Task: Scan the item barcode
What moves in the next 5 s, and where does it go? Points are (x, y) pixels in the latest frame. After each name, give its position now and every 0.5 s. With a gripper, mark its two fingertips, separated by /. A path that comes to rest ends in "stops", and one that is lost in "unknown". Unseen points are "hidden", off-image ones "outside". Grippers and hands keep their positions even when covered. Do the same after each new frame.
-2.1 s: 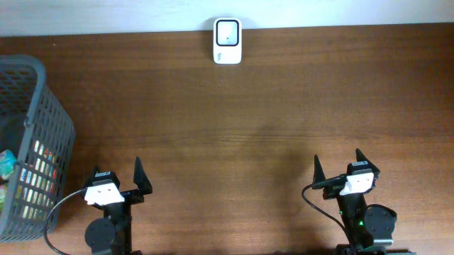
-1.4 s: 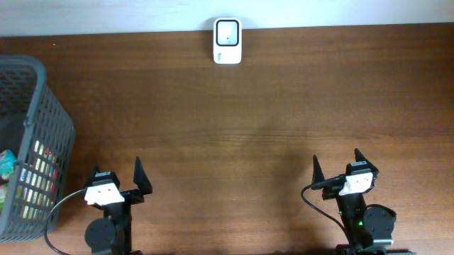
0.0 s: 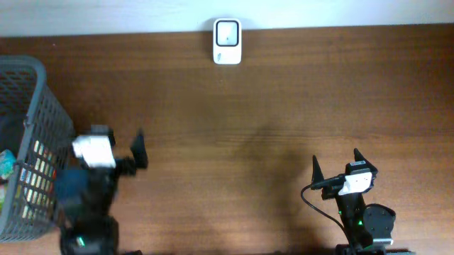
pale yellow snack bag: (28, 186) (28, 186) (28, 186) (28, 185) (27, 184) (20, 181) (9, 171) (51, 89) (114, 94) (178, 124) (216, 142)
robot's left gripper: (98, 133)/(138, 133) (58, 39)/(107, 41) outside (8, 162)/(37, 142) (18, 154)/(44, 140) outside/(15, 157) (21, 174)/(21, 174) outside (193, 94)/(193, 94) (198, 34)/(237, 46) outside

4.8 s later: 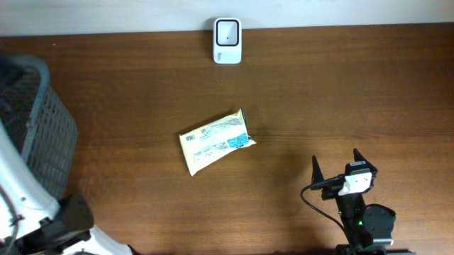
pale yellow snack bag: (216, 142) (216, 142) (216, 142) (216, 142) (216, 142) (216, 142) (216, 142) (222, 144) (237, 147) (252, 151) (258, 152)
orange tissue pack: hidden (21, 175) (26, 175) (28, 174) (32, 170) (37, 167) (39, 167) hidden hidden (207, 139) (207, 139)
green pouch: hidden hidden hidden hidden hidden (3, 198) (4, 193) (4, 191) stops
robot's left gripper: outside/(2, 75) outside/(22, 157) (10, 185)/(30, 163) (5, 179)/(29, 153) (12, 178)/(39, 154) (19, 162)/(44, 140) (33, 171)/(41, 163) (22, 58)/(34, 50) (162, 139)/(175, 139) (196, 140)/(218, 146) (20, 66)/(62, 43)

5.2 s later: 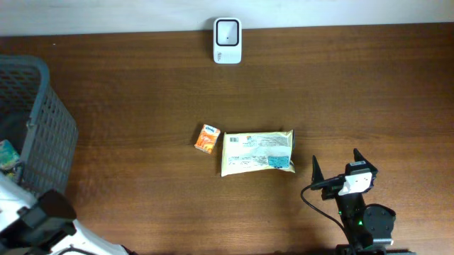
teal tissue pack: (7, 154) hidden hidden hidden hidden (190, 132) stops
green pouch: (6, 188) hidden hidden hidden hidden (6, 188) hidden (6, 188) hidden hidden (14, 175)
robot's left gripper: outside outside/(23, 138) (2, 166)/(26, 145) (11, 147)/(19, 140) (128, 85)/(141, 82) (172, 133)/(203, 135) outside outside outside/(27, 185) (10, 175)/(18, 171) outside/(14, 162)

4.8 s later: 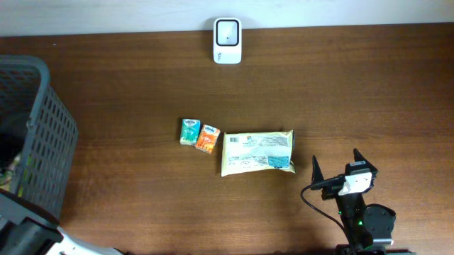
orange tissue pack: (207, 139) (207, 139) (207, 139) (207, 139) (207, 139) (210, 139) (215, 139) (219, 139) stops
teal tissue pack: (190, 132) (190, 132) (190, 132) (190, 132) (190, 132) (193, 132) (198, 132) (203, 132) stops
green pouch: (13, 177) (16, 172) (17, 168) (9, 150) (71, 96) (132, 81) (158, 106) (184, 131) stops
robot's left gripper: (10, 155)/(21, 139) outside/(25, 188) (16, 192)/(29, 183) (29, 185)/(31, 183) (14, 55)/(17, 54) (161, 141)/(164, 141) (180, 142)/(194, 144) (109, 85)/(153, 86) (63, 93)/(109, 85) stops
robot's right gripper: (314, 156)/(352, 149) (314, 156)/(352, 149) (314, 156)/(351, 149) (314, 156)/(351, 149) (314, 156)/(352, 149) (314, 156)/(351, 149) (314, 156)/(352, 149) (314, 156)/(352, 149) (304, 162)/(339, 149) (296, 143)/(319, 144) (269, 148)/(283, 150)

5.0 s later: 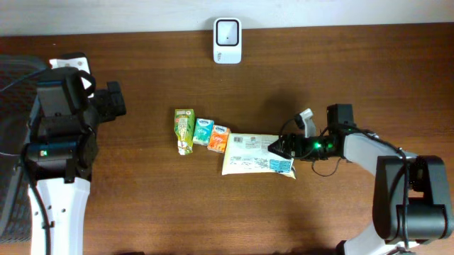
pale yellow snack bag: (260, 154) (268, 151) (275, 147) (272, 147) (280, 130) (275, 121) (275, 113) (254, 24) (240, 33) (297, 62) (353, 92)
robot's right gripper: (269, 148)/(283, 150) (279, 157)/(279, 157) (290, 137)/(308, 145) (282, 145)/(288, 150) (295, 126)/(295, 126) (293, 114)/(294, 114) (280, 109)/(280, 109) (253, 26)/(253, 26) (237, 32)/(237, 32) (242, 28)/(242, 28) (374, 80)/(375, 80)

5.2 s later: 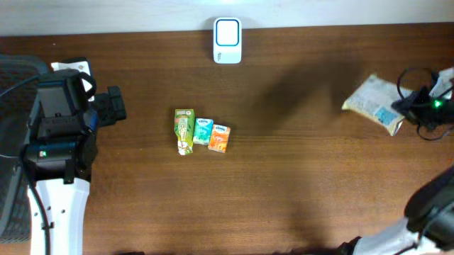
pale yellow snack bag: (376, 103) (389, 125) stops
orange tissue pack: (219, 139) (219, 139) (219, 139) (225, 134) (232, 129) (241, 129) (253, 123) (252, 125) (228, 103) (245, 77) (233, 58)
robot's right gripper: (393, 103)/(393, 103) (396, 90)/(424, 113) (198, 128)/(203, 128) (215, 149)/(215, 149) (233, 106)/(240, 107) (226, 133)/(226, 133) (262, 102)/(274, 97) (256, 126)/(261, 124) (234, 109)/(234, 109) (250, 85)/(250, 86) (242, 57)/(242, 57)

